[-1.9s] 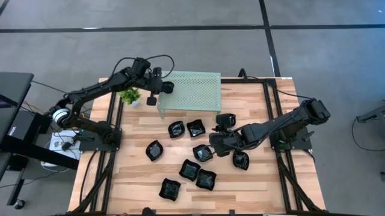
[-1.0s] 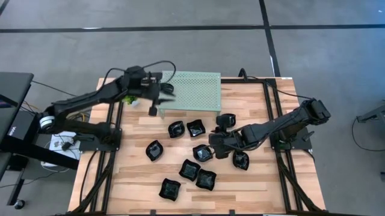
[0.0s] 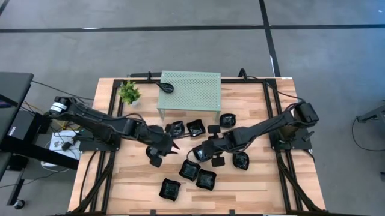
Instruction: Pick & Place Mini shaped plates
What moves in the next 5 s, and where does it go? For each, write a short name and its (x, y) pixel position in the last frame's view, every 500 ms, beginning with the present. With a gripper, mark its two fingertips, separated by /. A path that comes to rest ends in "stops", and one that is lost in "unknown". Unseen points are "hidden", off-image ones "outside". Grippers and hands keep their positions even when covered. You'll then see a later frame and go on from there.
robot's left gripper: (180, 149)/(178, 152) (173, 139)/(173, 142) stops
robot's right gripper: (206, 149)/(206, 146) (195, 146)/(195, 142) (195, 138)/(194, 135) (194, 133)/(193, 130) (194, 135)/(194, 131) (195, 133)/(195, 133) (191, 140)/(191, 140) (186, 115)/(186, 115) (186, 98)/(186, 98) (183, 96)/(183, 96) (184, 95)/(184, 94)

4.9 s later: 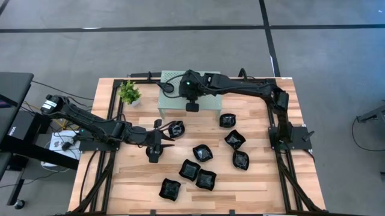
black square dish: (235, 140) (235, 140) (235, 140) hidden hidden hidden hidden hidden hidden hidden (199, 111)
robot's right gripper: (184, 95)/(184, 94) (184, 100)/(184, 97) (196, 130)/(196, 127) (219, 146)/(219, 142) (233, 142)/(235, 140) (227, 139)/(229, 137) (223, 144)/(225, 142) (226, 146)/(228, 143) (229, 148)/(229, 148) (213, 154)/(213, 154) (194, 120)/(194, 120)

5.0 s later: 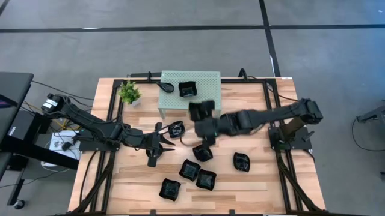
black square dish: (199, 111) (192, 83) (189, 88) stops
robot's right gripper: (194, 120)/(194, 120) (188, 94)/(188, 94) (186, 97)/(186, 96) (187, 95)/(187, 93) (187, 99)/(187, 95) (198, 126)/(198, 121) (226, 137)/(226, 133) (234, 155)/(235, 152) (213, 163)/(214, 160) (208, 182)/(208, 179) (207, 191)/(207, 188)

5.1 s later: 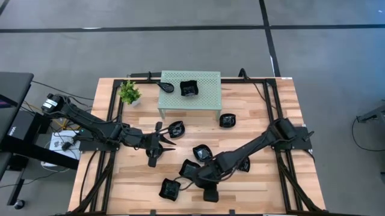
black square dish: (189, 170) (189, 170) (189, 170) (187, 169) (182, 168) (177, 168) stops
robot's right gripper: (207, 191)/(207, 188) (205, 193)/(205, 190) (205, 189)/(206, 186) (206, 191)/(207, 187) (208, 186)/(208, 184) (203, 191)/(203, 191) (208, 168)/(208, 167) (195, 110)/(195, 110) (193, 90)/(193, 90) stops

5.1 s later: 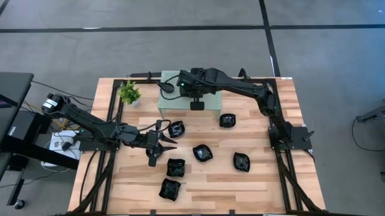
black square dish: (176, 167) (176, 167) (176, 167) (176, 167) (176, 167) (176, 167) (176, 167) (176, 167) (183, 159) (191, 109) (187, 84)
robot's left gripper: (178, 144)/(177, 148) (178, 144)/(177, 148) (176, 151)/(175, 155) (178, 158)/(176, 161) (186, 155)/(185, 159) (176, 176)/(175, 179) (176, 175)/(176, 178) (175, 172)/(175, 178) (180, 170)/(180, 170) (191, 110)/(191, 110) (187, 92)/(187, 93)
robot's right gripper: (193, 92)/(193, 92) (192, 98)/(192, 95) (200, 128)/(200, 124) (211, 153)/(211, 149) (224, 136)/(224, 133) (227, 133)/(227, 129) stops

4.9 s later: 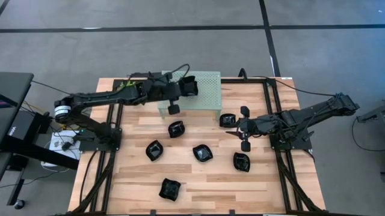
black square dish: (170, 190) (170, 190) (170, 190) (170, 190) (170, 186) (175, 171) (183, 153) (183, 151) (184, 151) (189, 145) (190, 101)
robot's left gripper: (186, 92)/(186, 92) (188, 91)/(188, 92) (194, 102)/(194, 107) (180, 171)/(178, 175) (171, 185)/(170, 190) (181, 164)/(180, 168) (186, 151)/(186, 155) (183, 157)/(183, 162) (183, 156)/(183, 162) (188, 153)/(188, 153) (190, 101)/(190, 101)

